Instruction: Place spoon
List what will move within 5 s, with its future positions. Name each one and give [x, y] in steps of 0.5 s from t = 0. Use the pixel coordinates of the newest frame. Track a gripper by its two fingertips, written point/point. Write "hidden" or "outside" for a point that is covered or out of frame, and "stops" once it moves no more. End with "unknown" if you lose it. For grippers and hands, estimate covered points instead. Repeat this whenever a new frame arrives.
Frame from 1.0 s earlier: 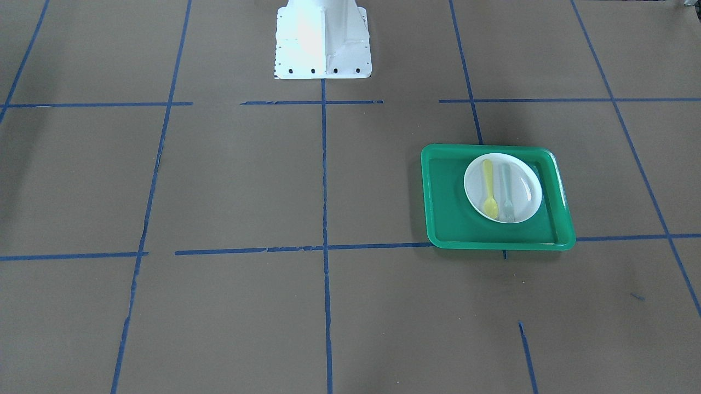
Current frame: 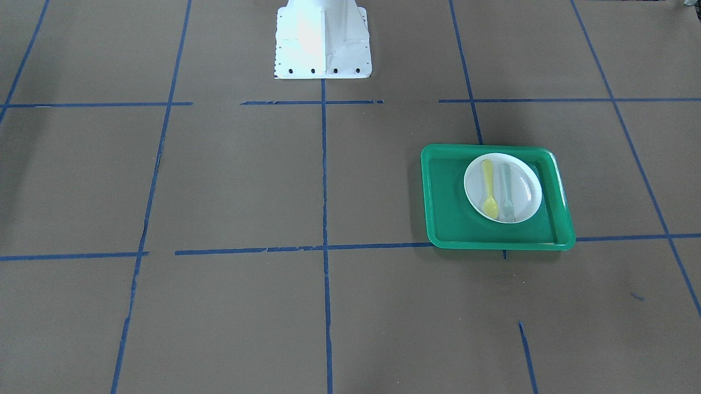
black robot gripper: outside outside outside [508, 178]/[522, 175] [489, 187]/[504, 185] [482, 193]/[498, 190] [480, 196]/[496, 193] stops

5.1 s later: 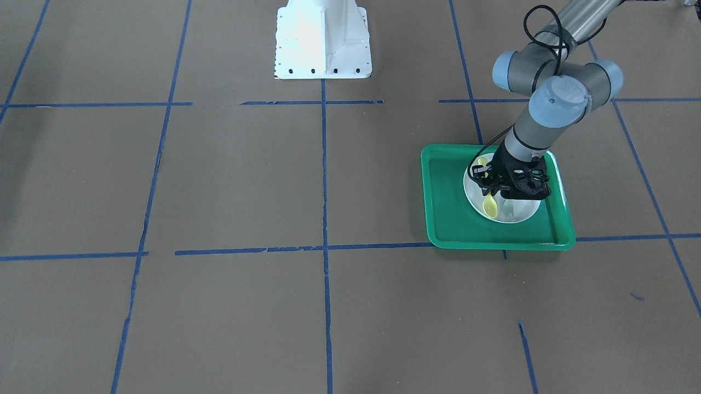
yellow plastic spoon: [486, 188] [472, 190] [457, 191] [452, 193] [450, 196] stops
black robot gripper: [483, 194]/[492, 193] [469, 194]/[478, 193] [454, 195]/[464, 194] [453, 197]/[464, 194] [454, 200]/[467, 195] [456, 202]/[470, 196] outside outside outside outside outside

